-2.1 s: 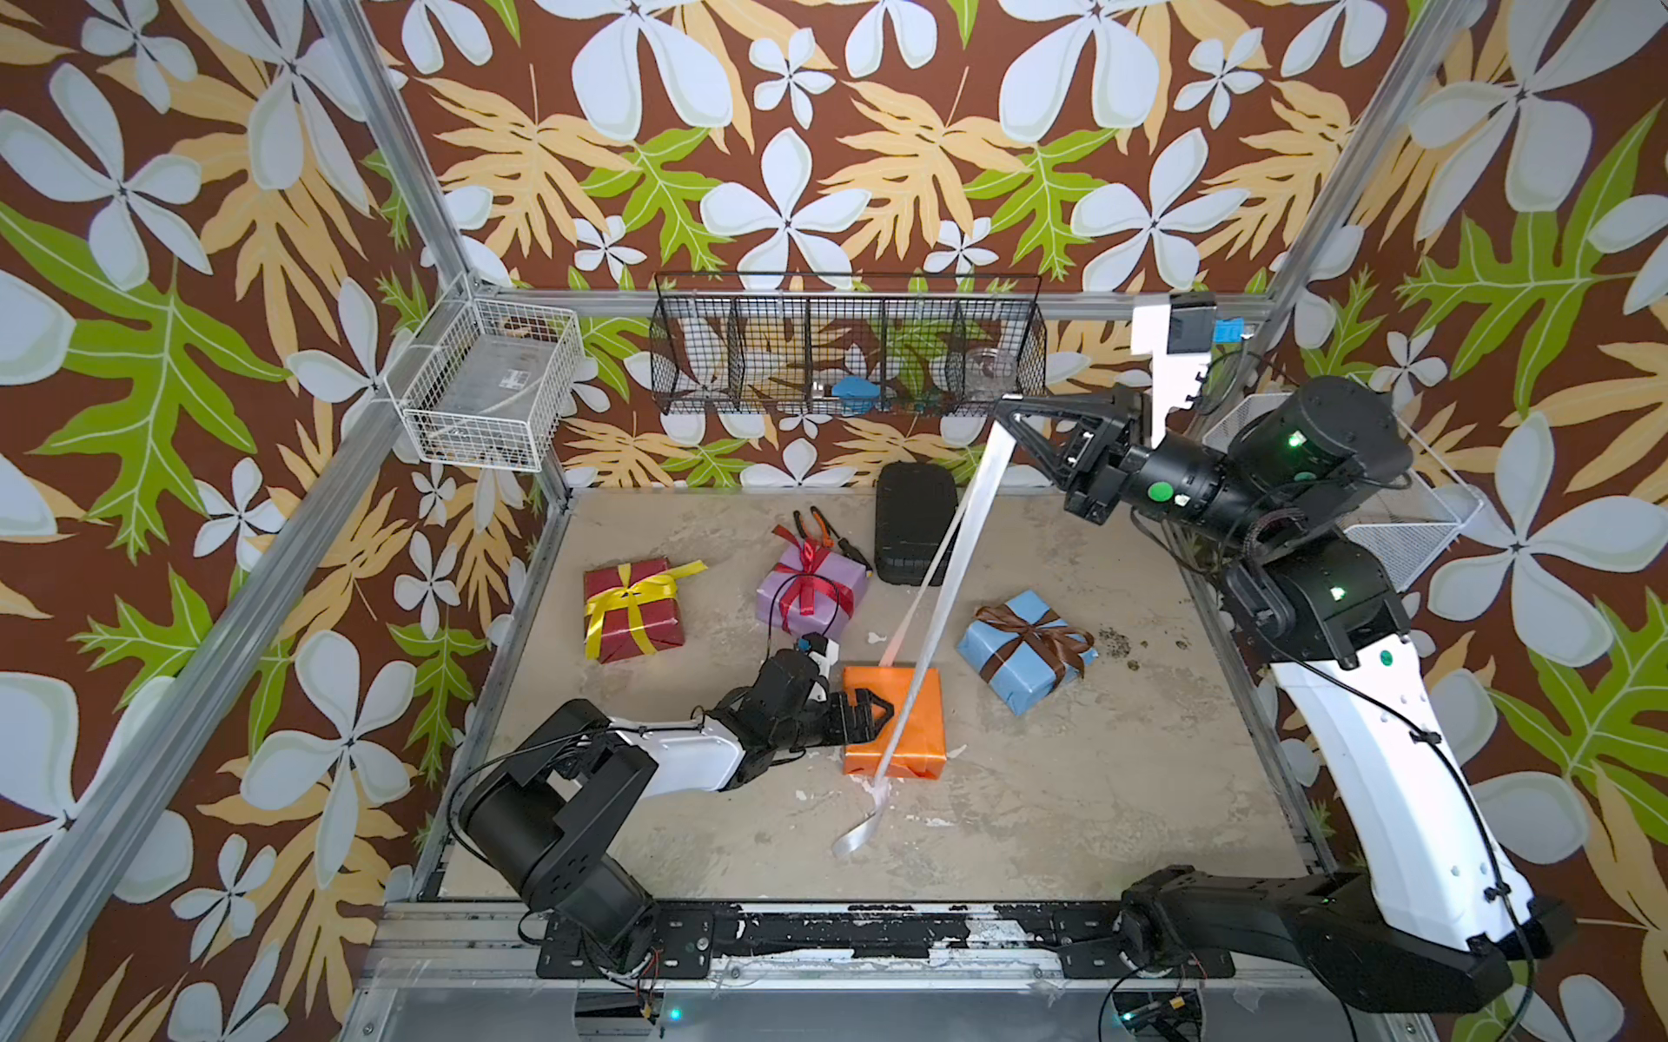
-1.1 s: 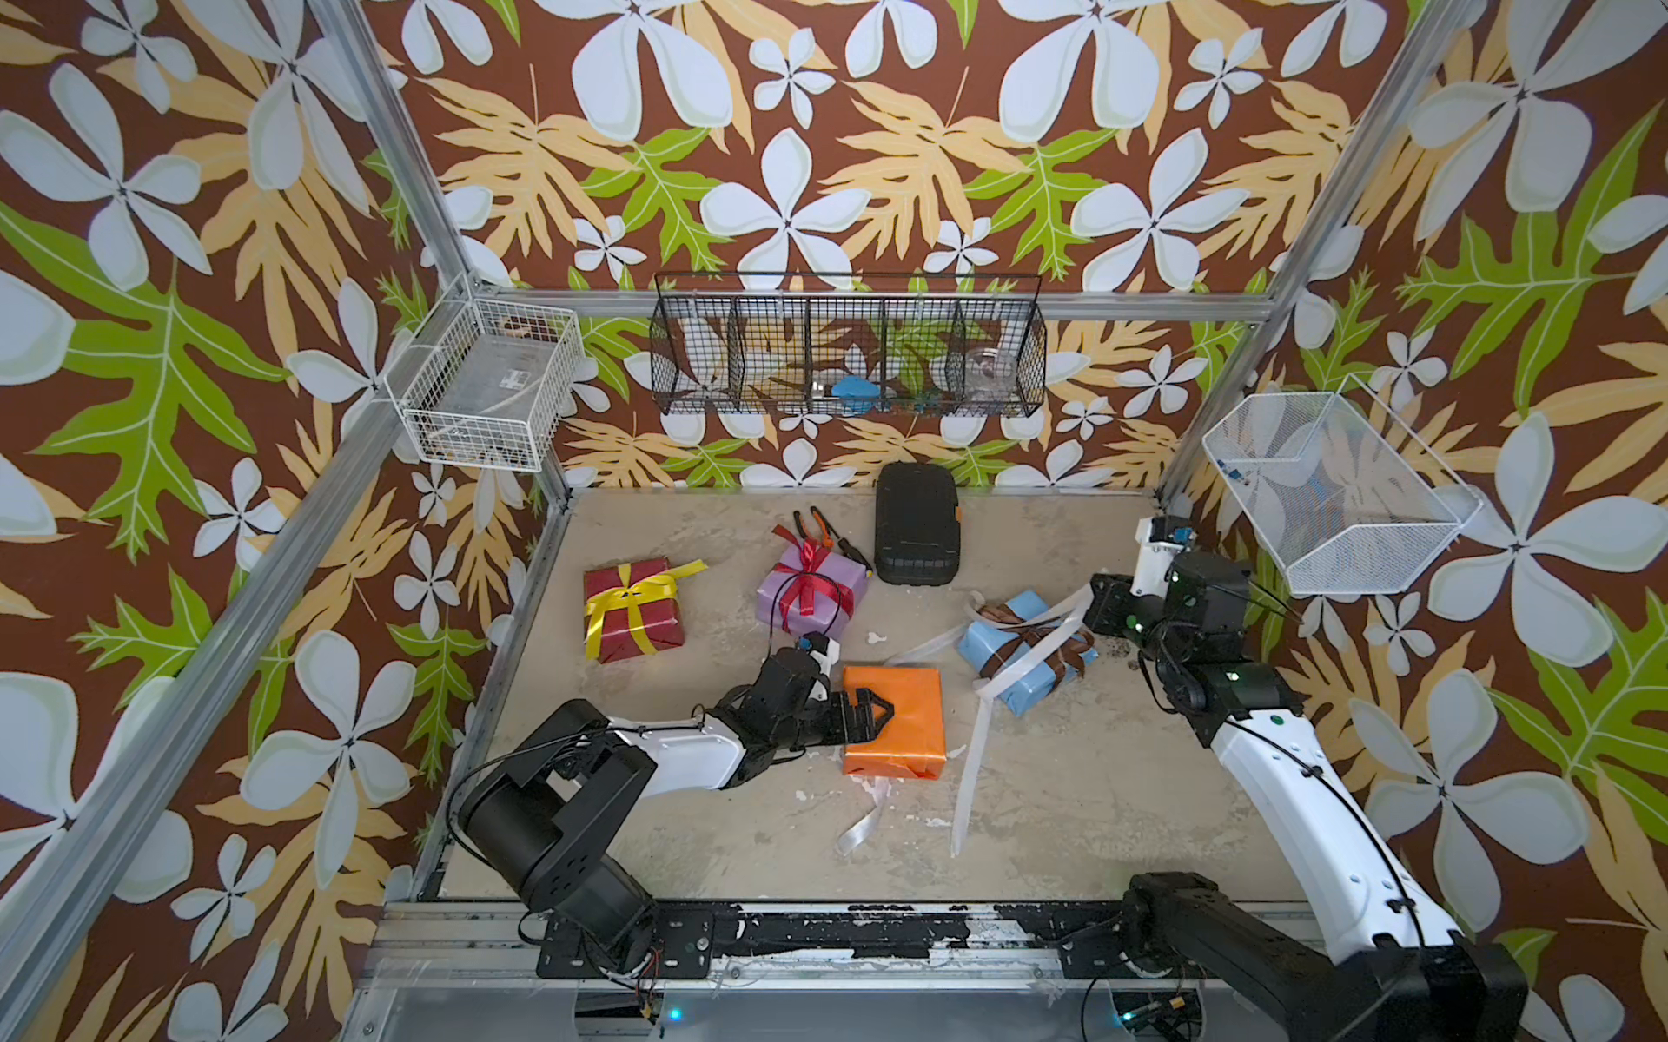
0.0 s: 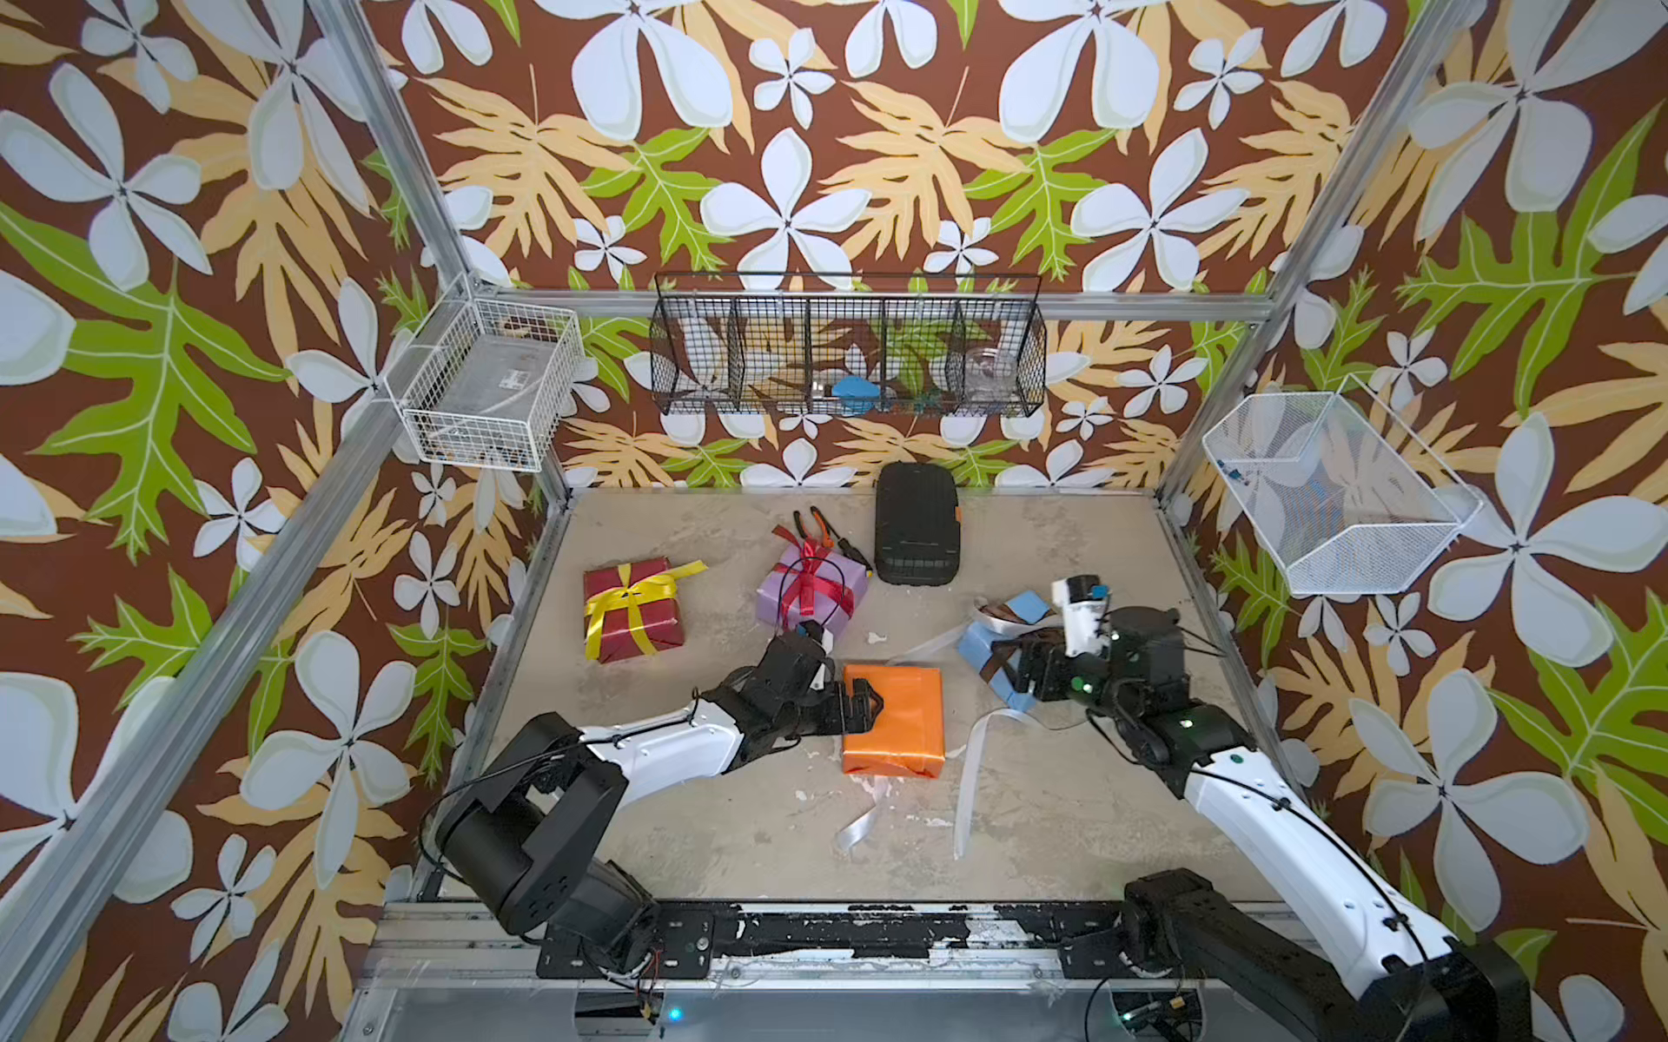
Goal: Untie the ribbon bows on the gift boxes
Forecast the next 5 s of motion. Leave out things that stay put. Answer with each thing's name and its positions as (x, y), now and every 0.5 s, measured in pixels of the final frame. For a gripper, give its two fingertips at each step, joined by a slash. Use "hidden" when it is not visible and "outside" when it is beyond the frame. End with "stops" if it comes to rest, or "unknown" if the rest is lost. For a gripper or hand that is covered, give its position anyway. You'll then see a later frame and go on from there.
orange gift box: (894, 719) (873, 719) (852, 719) stops
robot's left gripper: (827, 708)/(881, 702) (776, 684)/(830, 671) (771, 693)/(825, 679) (770, 716)/(823, 703) stops
robot's right gripper: (994, 645)/(1033, 644) (908, 744)/(925, 739) (840, 743)/(854, 733) (908, 679)/(933, 674) (883, 661)/(908, 660) (888, 657)/(918, 655) (904, 642)/(905, 642) (913, 628)/(937, 627) (881, 653)/(916, 654) (868, 650)/(872, 652) (921, 600)/(921, 601)

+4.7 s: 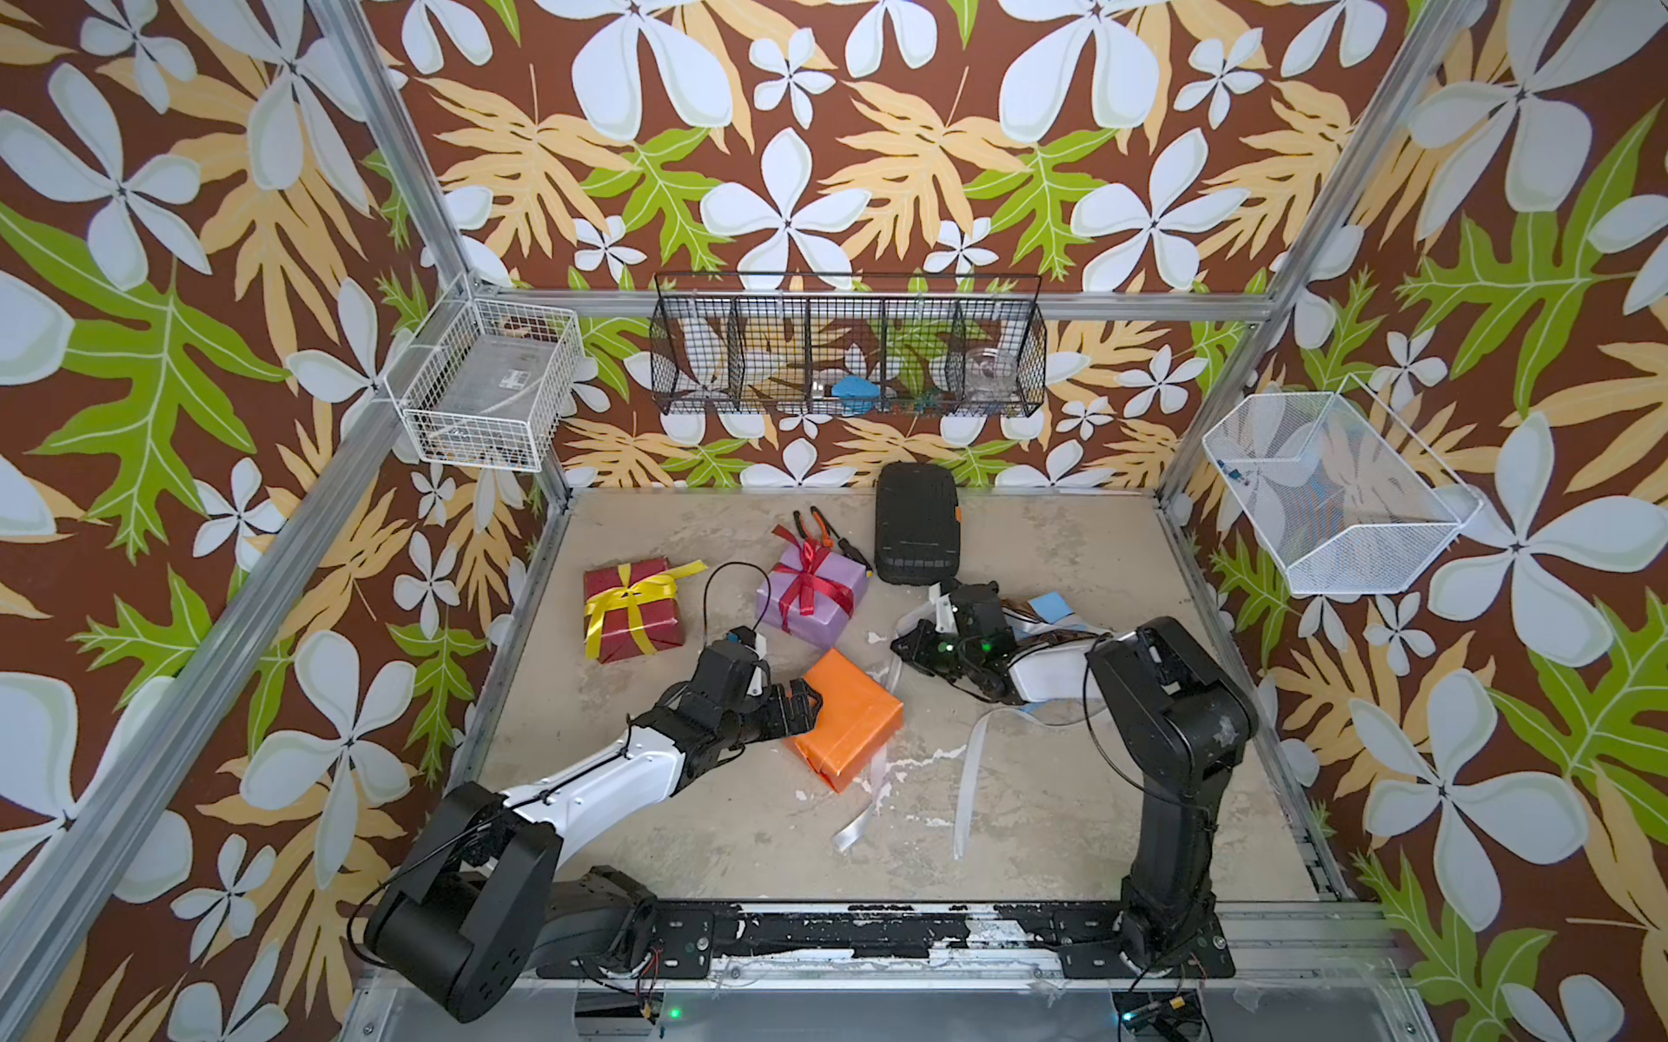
orange gift box: (842, 719) (842, 719) (839, 719) (837, 722) (837, 722) (837, 722) (837, 722) (837, 722) (835, 720) (815, 716) (728, 719)
white ribbon: (1027, 698) (1027, 693) (1040, 669) (1027, 638) (1054, 681) (1091, 707) (1077, 709) stops
robot's left gripper: (767, 712)/(820, 700) (763, 708)/(816, 695) (773, 684)/(826, 673) (802, 631)/(851, 629) (804, 645)/(853, 644) (797, 650)/(848, 648) (794, 652)/(846, 650) (784, 650)/(839, 646) (760, 651)/(815, 641) (705, 648)/(757, 626) (698, 638)/(752, 616)
robot's right gripper: (892, 645)/(892, 645) (930, 580)/(930, 580) (952, 481)/(953, 481) (971, 442)/(971, 442) (1149, 578)/(1149, 578) (1220, 713)/(1220, 714) (1156, 682)/(1179, 706) (1075, 626)/(1136, 647) (950, 676)/(994, 667) (853, 738)/(888, 724) (732, 734)/(761, 714)

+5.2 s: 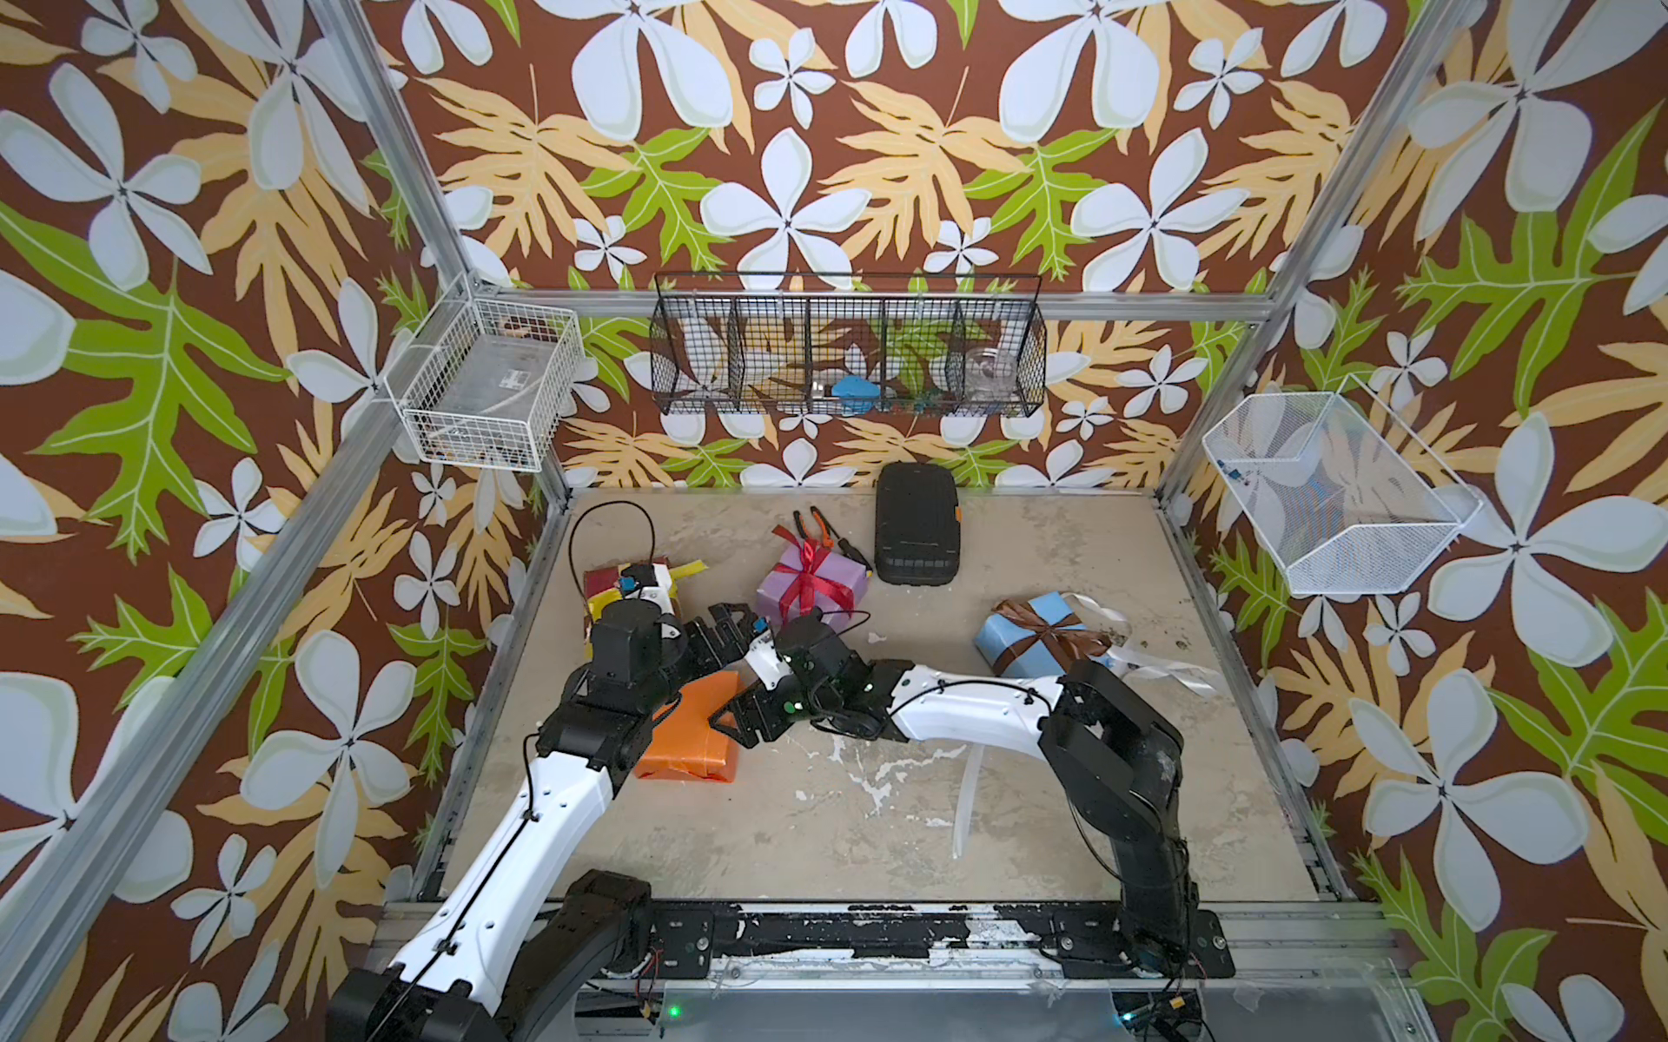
white ribbon: (1074, 709) (1074, 709) (1074, 709) (1074, 714) (1037, 758) stops
blue gift box: (1040, 651) (1039, 651) (1035, 656) (1032, 683) (956, 735) (956, 724) (926, 720) (899, 713) (884, 709) stops
brown ribbon: (1048, 638) (1047, 638) (1042, 642) (1040, 664) (962, 716) (964, 714) (930, 707) (902, 701) (887, 698) stops
robot's left gripper: (694, 633)/(748, 610) (750, 658)/(798, 641) (790, 688)/(837, 672) (785, 698)/(836, 690) (780, 692)/(832, 685) (781, 693)/(834, 688) (789, 694)/(840, 692) (786, 690)/(837, 687) (788, 673)/(833, 663) stops
robot's right gripper: (711, 720)/(745, 694) (894, 596)/(947, 580) (1024, 584)/(1079, 586) (1012, 623)/(1061, 629) (926, 663)/(972, 663) (962, 664)/(1018, 659) (953, 734)/(997, 733) (877, 724)/(908, 717) (935, 712)/(953, 707) (927, 723)/(951, 712) (922, 698)/(924, 697)

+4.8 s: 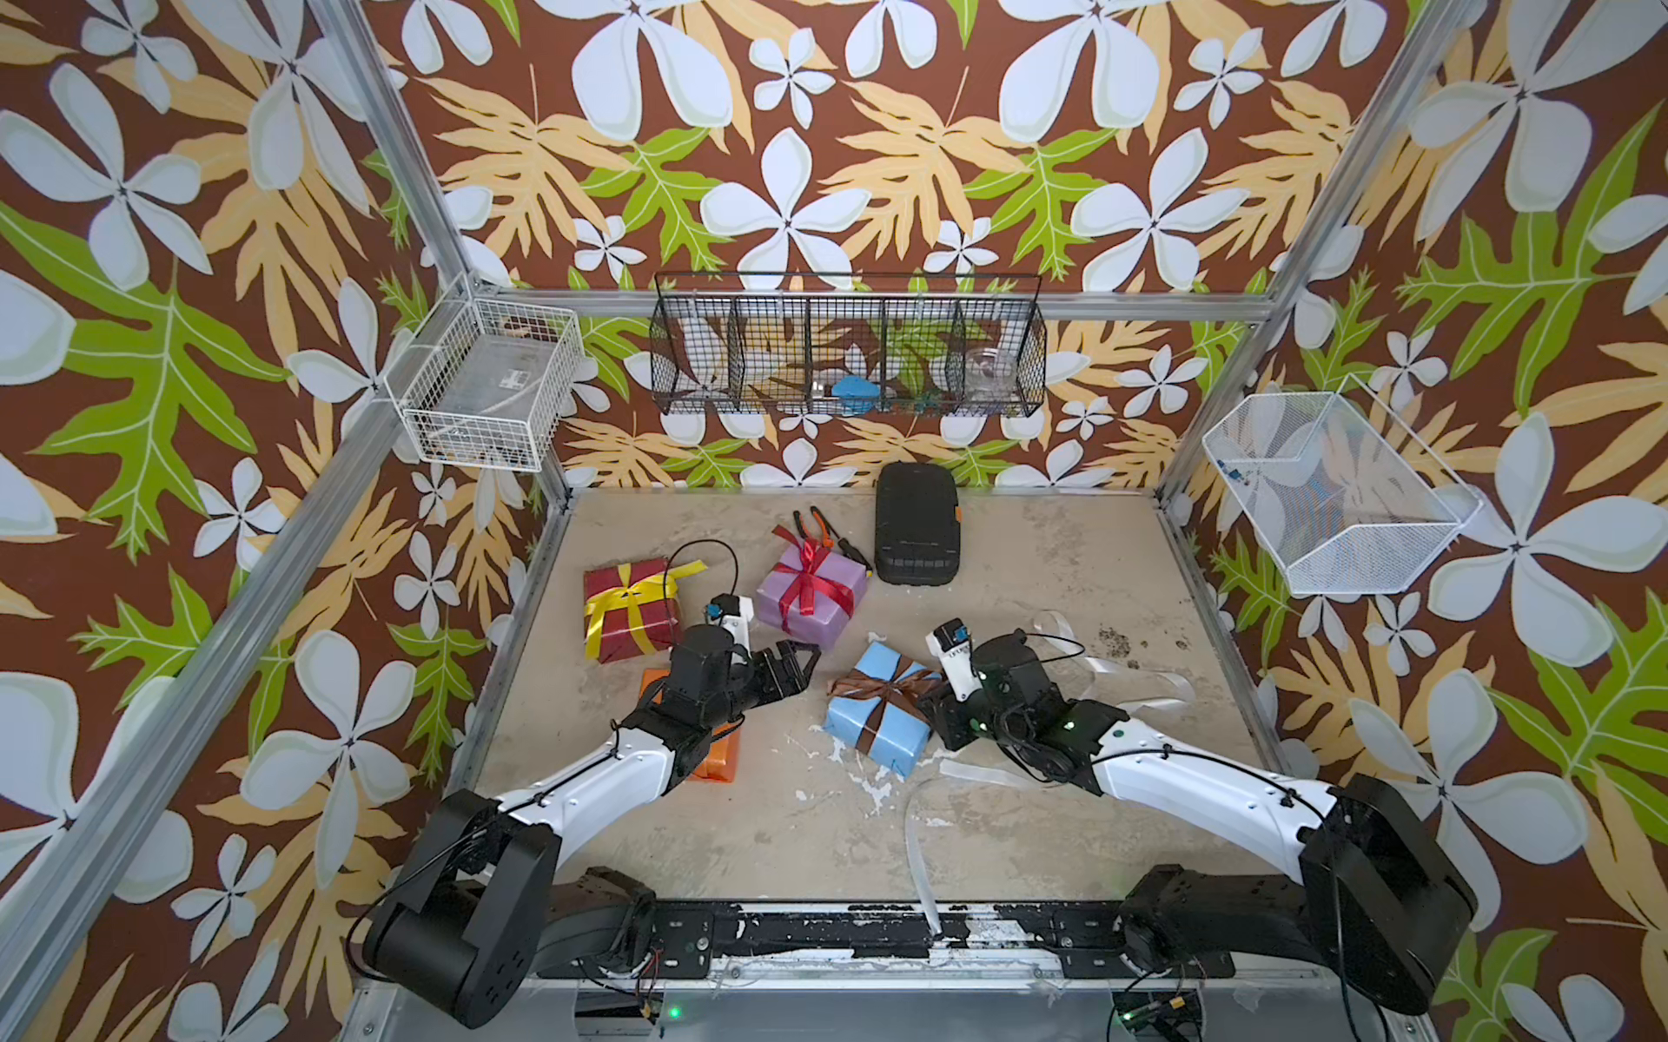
robot's left gripper: (779, 662)/(818, 649) (803, 681)/(838, 669) (829, 674)/(843, 668) (834, 665)/(841, 662) (842, 678)/(855, 673) (848, 686)/(858, 683) (850, 705)/(870, 699) (854, 716)/(874, 714) (854, 712)/(858, 711) (836, 703)/(838, 703) (782, 681)/(783, 680)
robot's right gripper: (917, 704)/(932, 696) (924, 700)/(924, 700) (926, 712)/(926, 712) (923, 711)/(924, 711) (922, 714)/(922, 713) (922, 714)/(923, 714) (912, 698)/(912, 698) (913, 703)/(913, 703) (914, 704)/(915, 704) (944, 699)/(945, 698) (976, 689)/(978, 689)

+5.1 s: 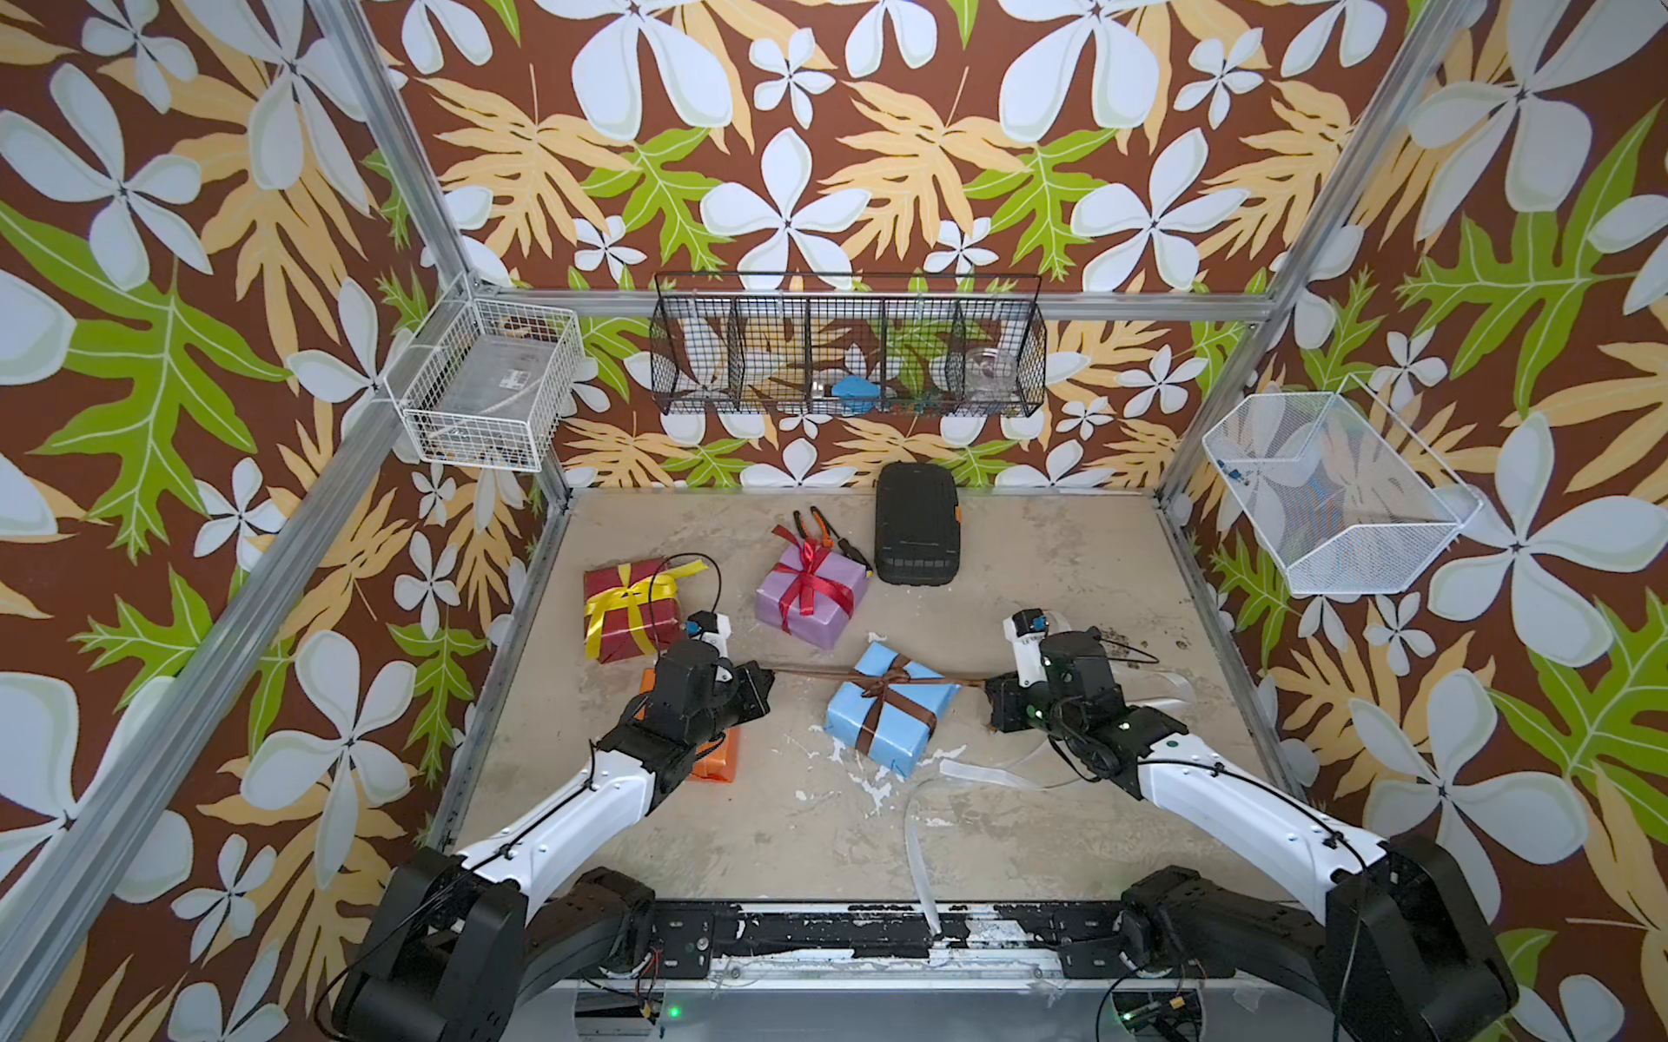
robot's left gripper: (770, 675)/(772, 674) (715, 658)/(717, 657) (695, 664)/(739, 637) (771, 682)/(813, 675) (817, 703)/(854, 700) (827, 704)/(857, 702) (826, 705)/(857, 704) (828, 712)/(857, 712) (829, 708)/(858, 707) (832, 708)/(867, 706) (814, 701)/(854, 698)
robot's right gripper: (987, 684)/(988, 684) (1057, 667)/(1058, 668) (1009, 648)/(1065, 652) (925, 696)/(937, 693) (895, 687)/(906, 687) (874, 665)/(882, 667) (845, 633)/(850, 637) (865, 571)/(870, 570) (937, 541)/(947, 539) (1000, 594)/(1038, 618) (969, 668)/(1020, 674)

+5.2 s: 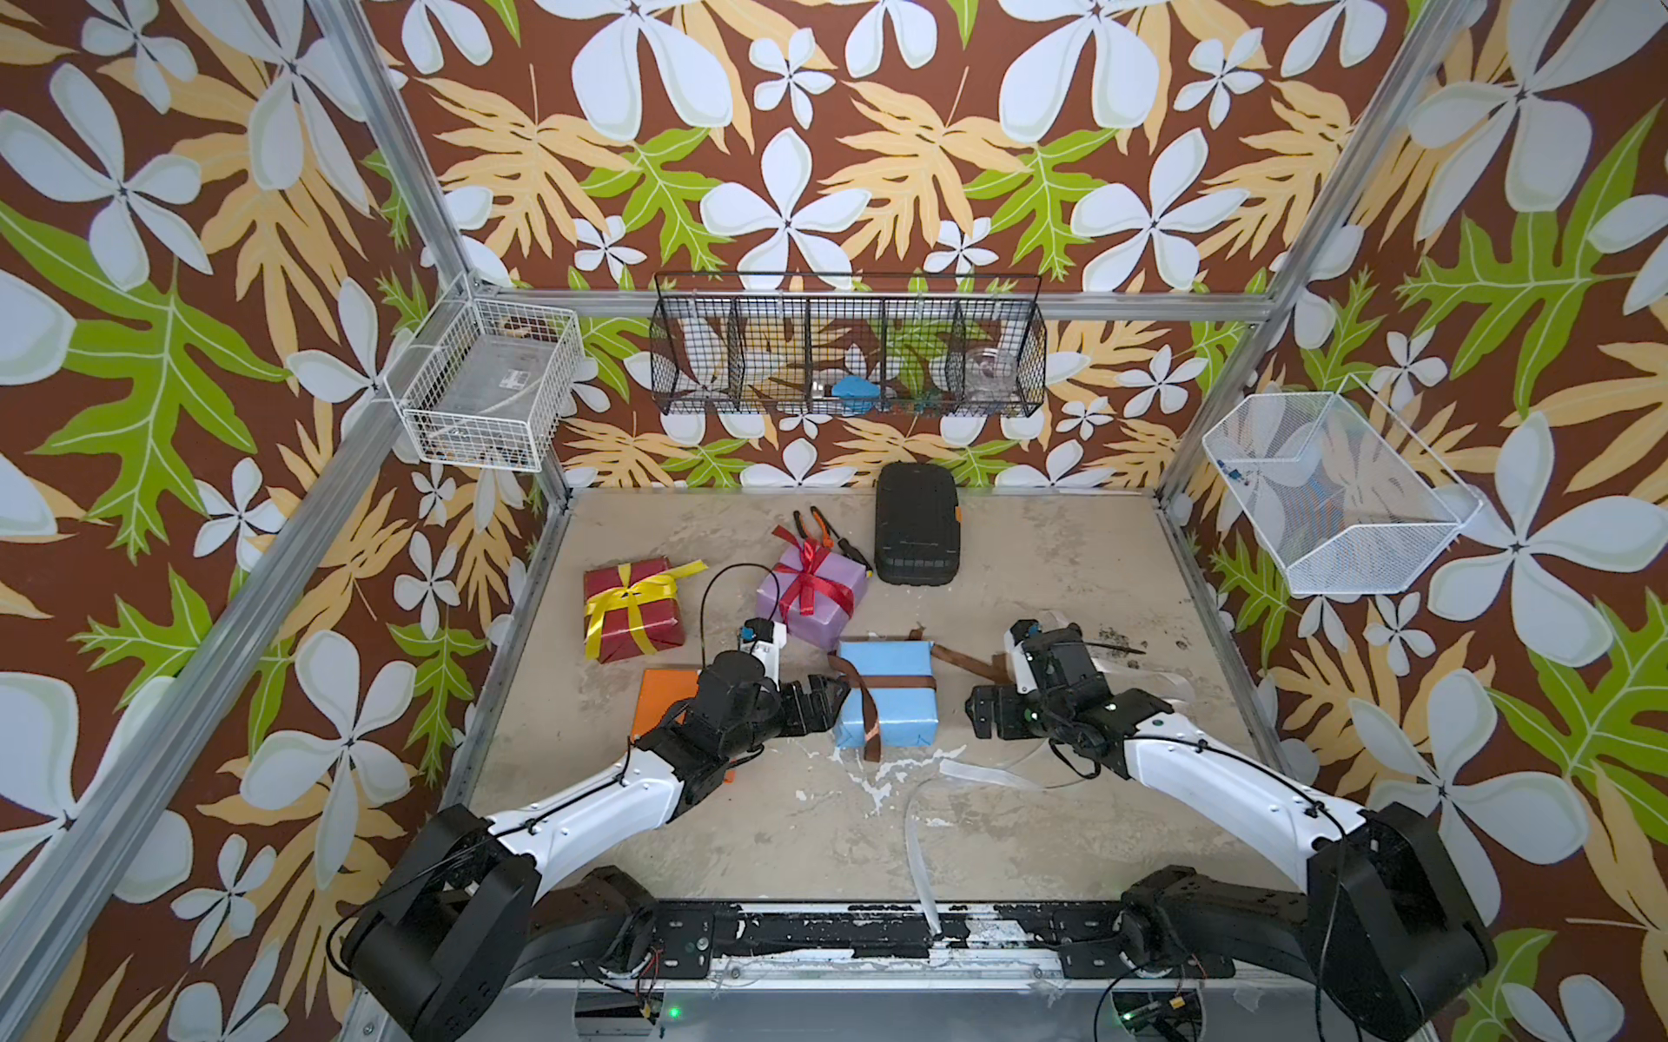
robot's left gripper: (801, 690)/(848, 685) (818, 660)/(862, 651) (839, 671)/(852, 668) (791, 735)/(829, 726) (796, 628)/(853, 620) (869, 611)/(915, 614) (861, 661)/(902, 662) (844, 679)/(885, 677) (840, 684)/(876, 684) stops
robot's right gripper: (967, 707)/(1026, 704) (982, 686)/(1046, 677) (968, 687)/(1030, 678) (950, 683)/(1009, 673) (933, 725)/(970, 711) (917, 766)/(918, 766) (949, 701)/(950, 701) (949, 662)/(968, 661) (895, 684)/(927, 675) (890, 684)/(916, 677) (894, 671)/(895, 670)

